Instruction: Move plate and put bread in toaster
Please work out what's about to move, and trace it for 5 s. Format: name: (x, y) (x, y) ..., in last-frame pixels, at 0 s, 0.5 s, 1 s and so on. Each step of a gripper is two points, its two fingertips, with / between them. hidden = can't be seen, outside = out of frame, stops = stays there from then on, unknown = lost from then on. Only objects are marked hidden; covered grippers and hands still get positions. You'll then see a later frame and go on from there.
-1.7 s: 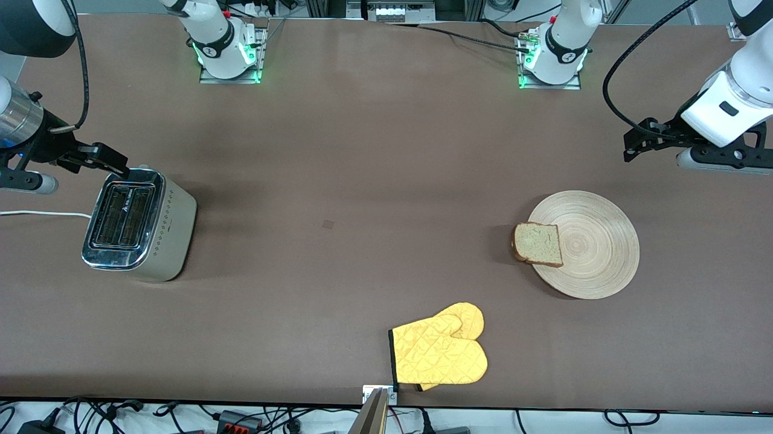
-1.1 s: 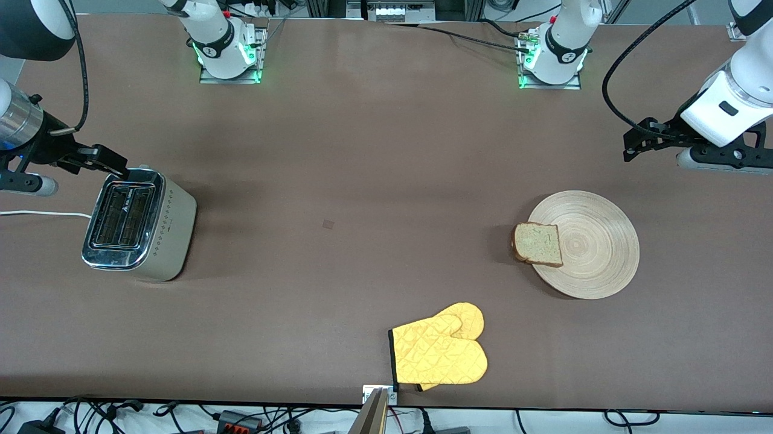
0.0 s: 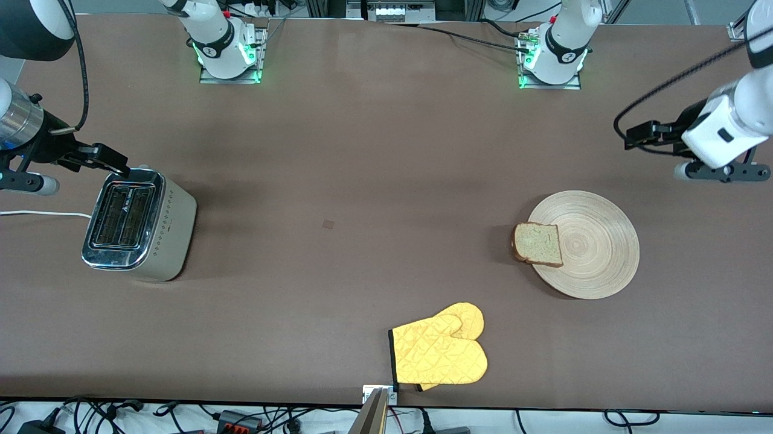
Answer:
round wooden plate: (583, 245) (583, 245) (583, 245) (583, 245) (582, 243) (581, 242) (561, 231) (521, 215) (430, 220) (349, 214) (325, 211)
slice of bread: (537, 244) (537, 244) (537, 244) (537, 244) (536, 244) (534, 244) (514, 227) (476, 201) (387, 206) (306, 206) (283, 207)
robot's left gripper: (628, 145)/(672, 147) (647, 184)/(687, 185) (658, 226)/(686, 228) (653, 241)/(667, 244) (633, 244)/(638, 248) (622, 238)/(622, 239) (614, 229)/(614, 230) (565, 223)/(565, 224) (471, 229)/(471, 230) (388, 218)/(390, 219) (365, 210)/(367, 211)

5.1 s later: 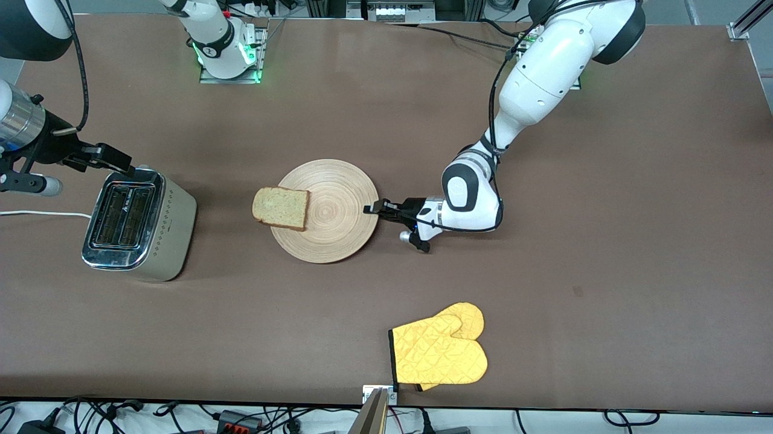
slice of bread: (281, 207) (283, 207) (284, 207) (284, 207) (284, 207) (284, 207) (284, 207) (284, 207) (286, 208) (287, 209) (266, 207)
robot's left gripper: (364, 210)/(367, 212) (390, 214)/(403, 228) (490, 206)/(507, 230) (568, 193)/(598, 217) (637, 177)/(684, 188) (643, 161)/(694, 165) (642, 148)/(691, 152) (637, 145)/(687, 150) stops
robot's right gripper: (87, 168)/(130, 173) (90, 169)/(133, 173) (122, 169)/(160, 173) (186, 200)/(217, 203) (219, 208)/(247, 210) (232, 204)/(257, 206) (242, 208)/(264, 209) (252, 210)/(274, 208) (259, 210)/(277, 207) (267, 210)/(273, 209) (265, 212)/(267, 212)

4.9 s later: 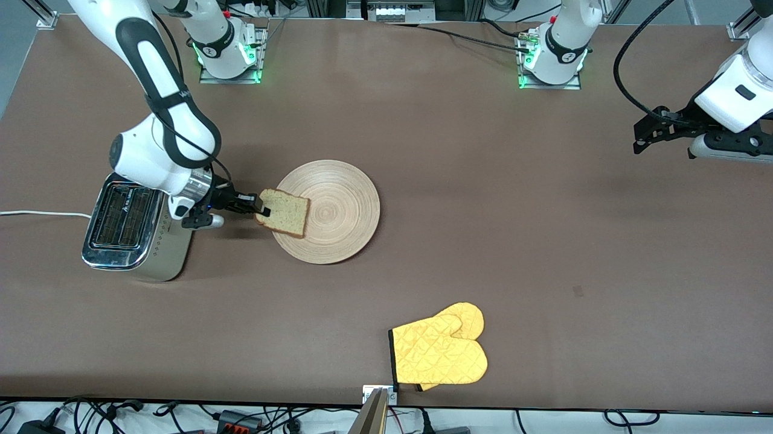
slice of bread: (283, 212) (210, 189) (138, 167) (113, 181) (106, 196) (107, 205) (111, 213) (120, 214) (128, 216) stops
robot's right gripper: (266, 213)/(268, 213) (221, 204)/(224, 203) (121, 167)/(125, 167) (97, 184)/(102, 184) (87, 201)/(92, 201) (88, 211)/(92, 212) (91, 217)/(95, 217) (102, 220)/(106, 221) (89, 219)/(122, 223) (90, 212)/(139, 212) (97, 191)/(143, 191)

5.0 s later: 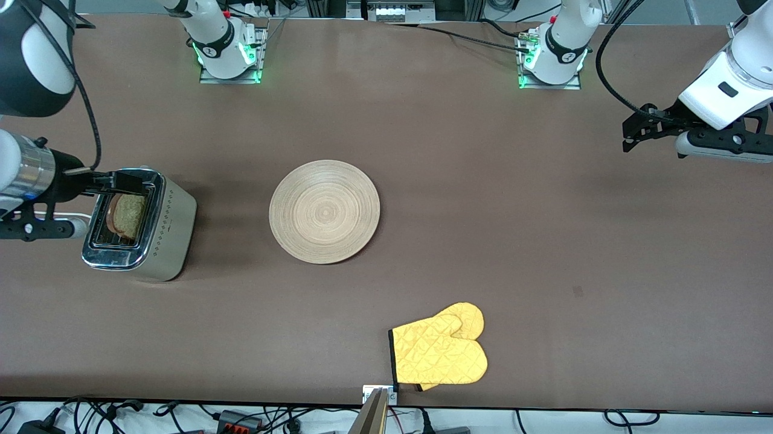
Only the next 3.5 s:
robot's right gripper: (96, 191)/(142, 191) (90, 196)/(136, 196) (89, 192)/(135, 193) (85, 180)/(127, 181) (81, 166)/(122, 167) (79, 167)/(121, 168) (76, 169)/(118, 170) (55, 176)/(101, 178)

